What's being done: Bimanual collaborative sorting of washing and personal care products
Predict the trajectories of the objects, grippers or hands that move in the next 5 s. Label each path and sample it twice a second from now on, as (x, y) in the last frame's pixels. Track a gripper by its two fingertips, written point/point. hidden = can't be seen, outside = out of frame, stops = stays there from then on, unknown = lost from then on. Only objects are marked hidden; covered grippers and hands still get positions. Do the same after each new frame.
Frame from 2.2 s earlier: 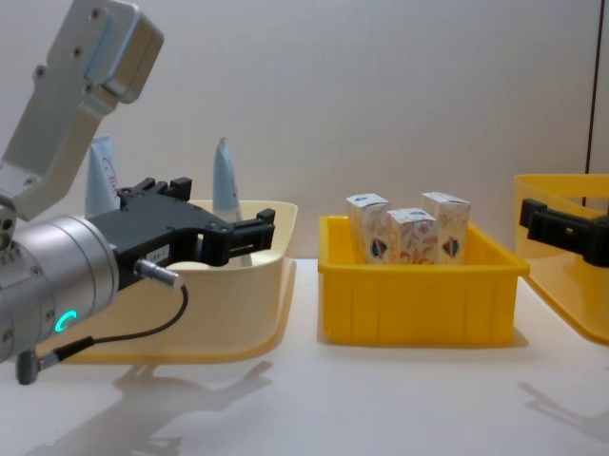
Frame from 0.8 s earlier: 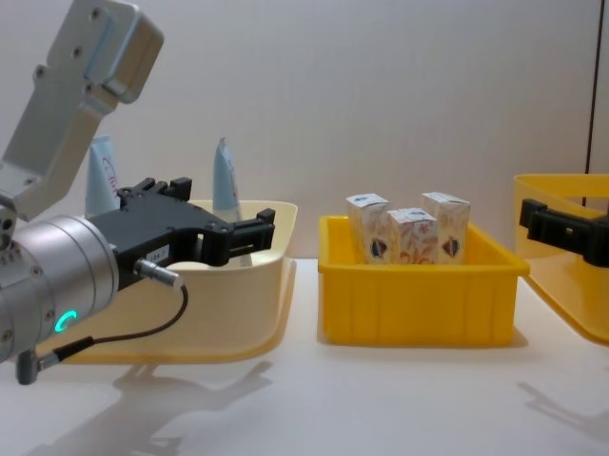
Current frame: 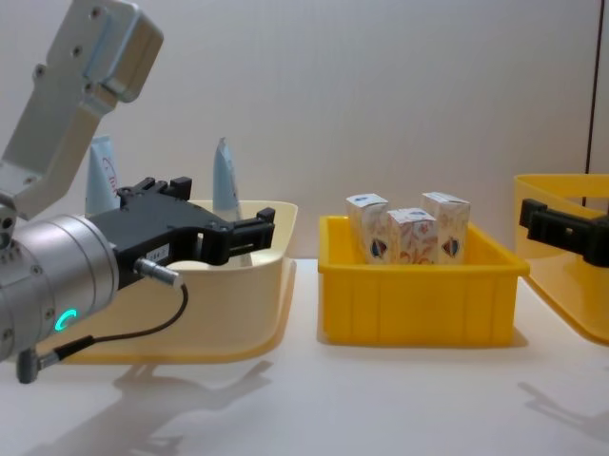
blue and white tube: (231, 225) (231, 225) (231, 225) (232, 225) (234, 224) (235, 224) (234, 204) (232, 173) (254, 112) (322, 105) (389, 115)
left gripper: (184, 187)/(268, 225) (178, 188)/(261, 217) (177, 190)/(255, 213) (190, 194)/(257, 214) (207, 195)/(256, 209) (224, 196)/(255, 203) (229, 177)/(252, 181) (225, 145)/(248, 147) (244, 82)/(269, 80) (312, 71)/(336, 67) (380, 78)/(404, 72)

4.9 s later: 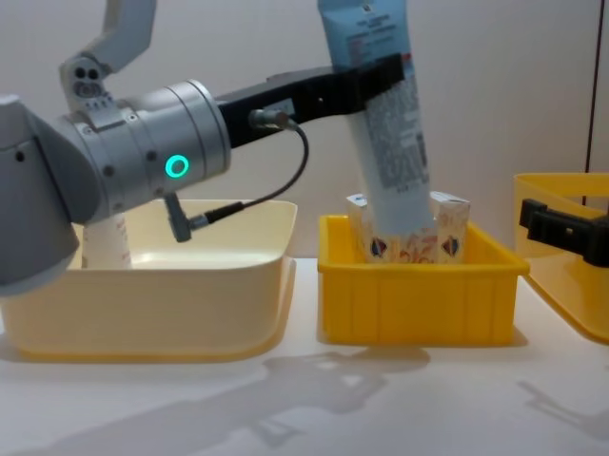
blue and white tube: (383, 111) (413, 129) (424, 133) (428, 134) (429, 134) (425, 134) (426, 130) (427, 125) stops
left gripper: (373, 74)/(398, 68) (406, 92)/(431, 88) (418, 96)/(442, 93) stops
right gripper: (526, 213)/(607, 202) (526, 213)/(607, 202) (514, 211)/(599, 200) (468, 203)/(545, 186) (434, 195)/(507, 173) (416, 188)/(492, 167) (416, 185)/(481, 167) (417, 181)/(470, 166) (420, 180)/(466, 167) (424, 178)/(462, 167) (427, 177)/(460, 168)

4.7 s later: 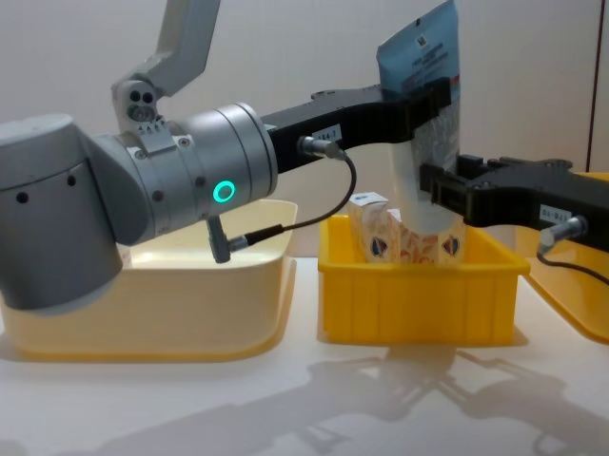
blue and white tube: (424, 123) (424, 123) (427, 127) (430, 131) (431, 133) (432, 135) (429, 139) (425, 142) (437, 142) (505, 120) hidden
left gripper: (420, 96)/(445, 92) (420, 96)/(445, 92) (422, 97)/(447, 94) (423, 99)/(448, 96) (423, 98)/(448, 96) (422, 98)/(447, 96) (422, 98)/(447, 96) (415, 96)/(453, 95) (398, 92)/(471, 96) (393, 90)/(478, 97) (393, 90)/(478, 96)
right gripper: (425, 178)/(461, 167) (428, 177)/(459, 168) (415, 180)/(472, 164) (408, 183)/(482, 163) (400, 180)/(477, 158) (392, 176)/(468, 152) (378, 174)/(446, 153) (379, 172)/(431, 155) (393, 169)/(440, 155) (464, 140)/(511, 127) outside

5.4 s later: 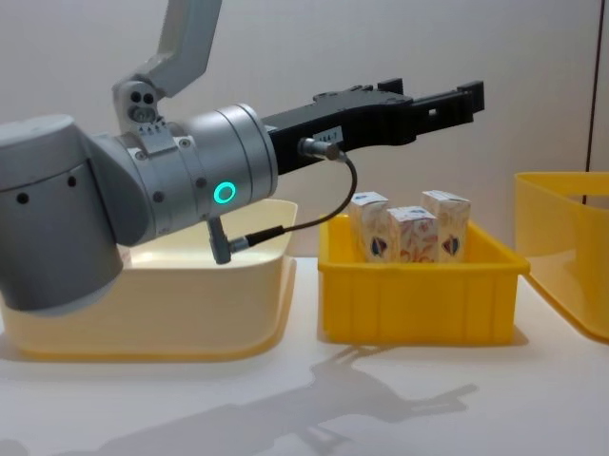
left gripper: (393, 90)/(478, 96) (393, 90)/(478, 96) (393, 90)/(478, 96) (393, 90)/(478, 96) (393, 90)/(478, 96) (393, 90)/(478, 96) (393, 90)/(478, 96) (392, 92)/(477, 98) (351, 118)/(435, 131) (285, 160)/(366, 183) (210, 184)/(293, 219)
right gripper: outside outside outside outside outside outside outside outside outside (583, 121)/(607, 114) (540, 190)/(607, 180)

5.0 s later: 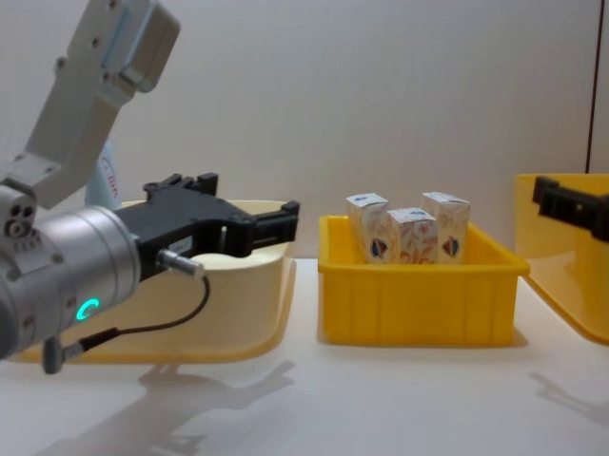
red floral soap box: (412, 262) (412, 262) (412, 262) (412, 262) (412, 262) (412, 262) (412, 262) (408, 261) (401, 258) (429, 213) (480, 141)
left gripper: (210, 184)/(293, 219) (184, 188)/(268, 226) stops
right gripper: (540, 190)/(607, 180) (525, 213)/(607, 202) (520, 211)/(604, 200) (488, 198)/(574, 187) (440, 195)/(521, 184) (403, 209)/(480, 196) (377, 225)/(451, 211) (371, 231)/(434, 218) (378, 230)/(425, 220) (412, 185)/(453, 177) (462, 113)/(505, 106)

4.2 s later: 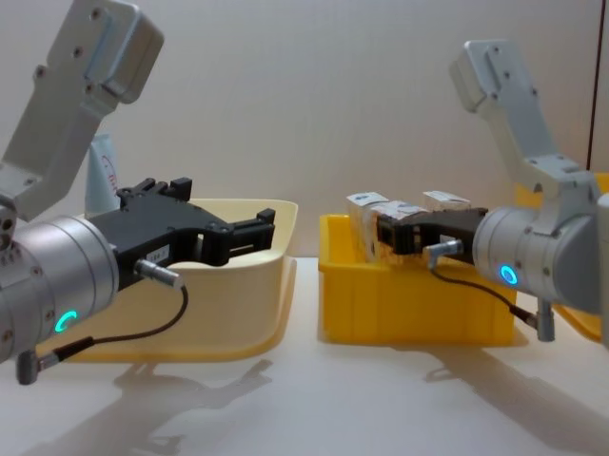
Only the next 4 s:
red floral soap box: (399, 256) (450, 184) (500, 112) (563, 63) (599, 95) (607, 117) hidden hidden hidden
right gripper: (382, 228)/(422, 220) (432, 156)/(474, 149) (482, 84)/(526, 77) (546, 33)/(590, 28) (586, 61)/(607, 56) (595, 82)/(607, 77) (597, 91)/(607, 85) (600, 99)/(607, 94) (602, 106)/(607, 101)

